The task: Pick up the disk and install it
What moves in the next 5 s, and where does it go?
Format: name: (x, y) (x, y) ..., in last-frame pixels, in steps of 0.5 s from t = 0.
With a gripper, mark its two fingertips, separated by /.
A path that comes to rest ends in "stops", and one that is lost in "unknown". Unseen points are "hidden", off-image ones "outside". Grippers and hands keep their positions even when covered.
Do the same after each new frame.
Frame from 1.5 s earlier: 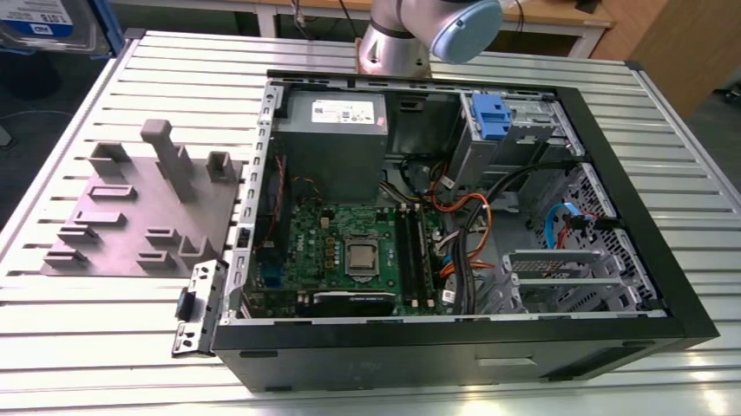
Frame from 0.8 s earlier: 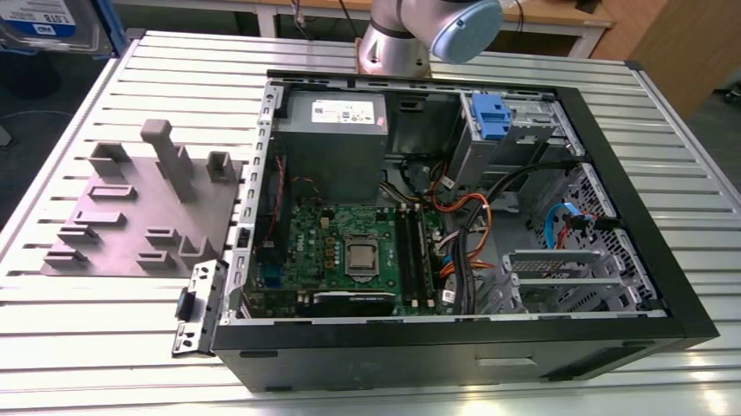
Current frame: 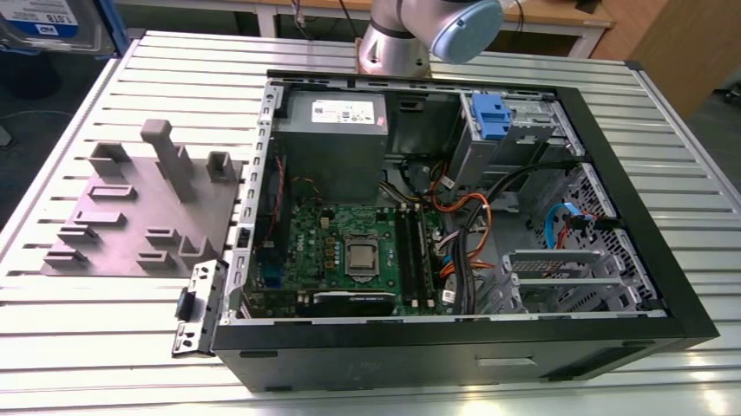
hard drive in blue caddy: (54, 21) (56, 21) (57, 22) (59, 23) (61, 23) (62, 23) (64, 23) stops

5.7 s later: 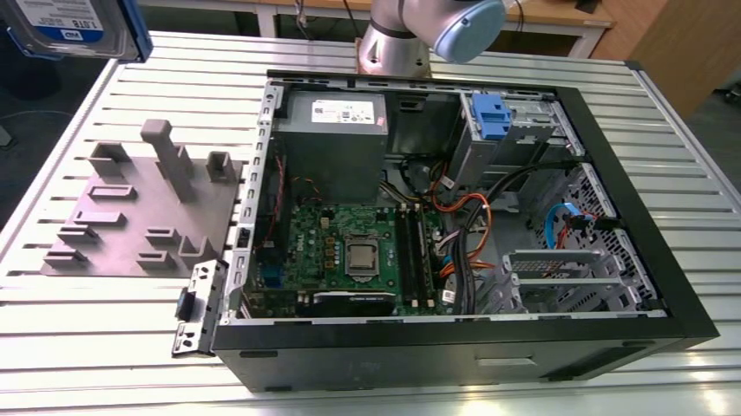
hard drive in blue caddy: (73, 25) (77, 26) (82, 27) (86, 27) (91, 27) (94, 27) (97, 27) (100, 27) stops

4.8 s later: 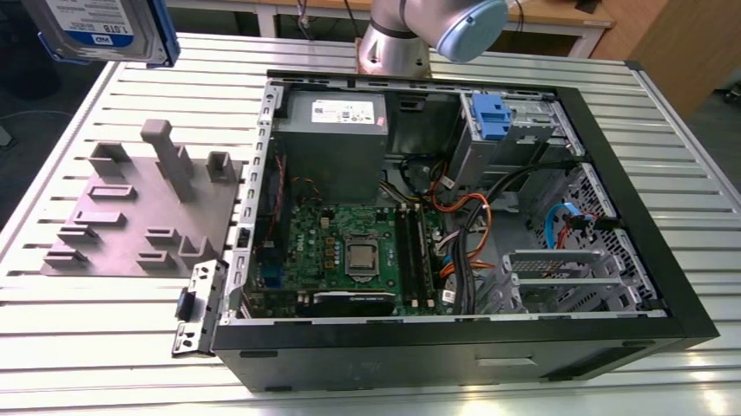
hard drive in blue caddy: (103, 28) (102, 29) (101, 30) (100, 34) (109, 34) (118, 34) (128, 34) (132, 34) (135, 34) (138, 34) (144, 34)

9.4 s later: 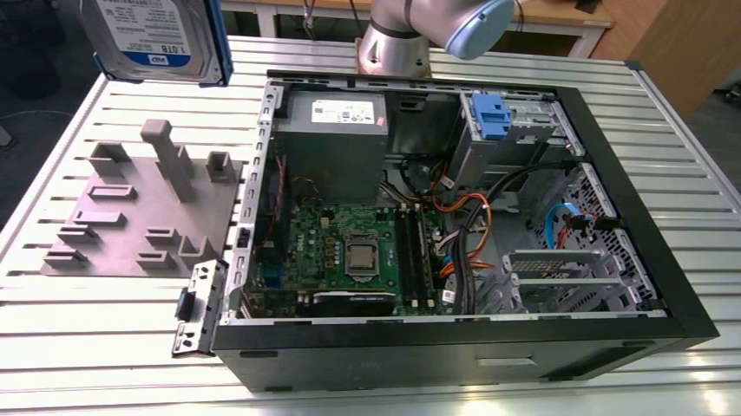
hard drive in blue caddy: (156, 36) (157, 36) (158, 37) (159, 38) (163, 38) (182, 38) (200, 38) (214, 38) stops

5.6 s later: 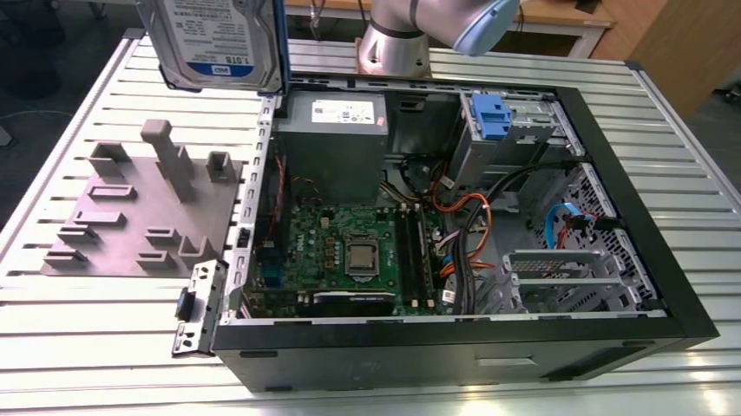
hard drive in blue caddy: (217, 36) (218, 36) (224, 37) (238, 38) (247, 40) (253, 42) (258, 43) (262, 45) (266, 46) (272, 48) (285, 50)
gripper: outside outside outside outside outside outside outside outside outside outside outside/(231, 2)

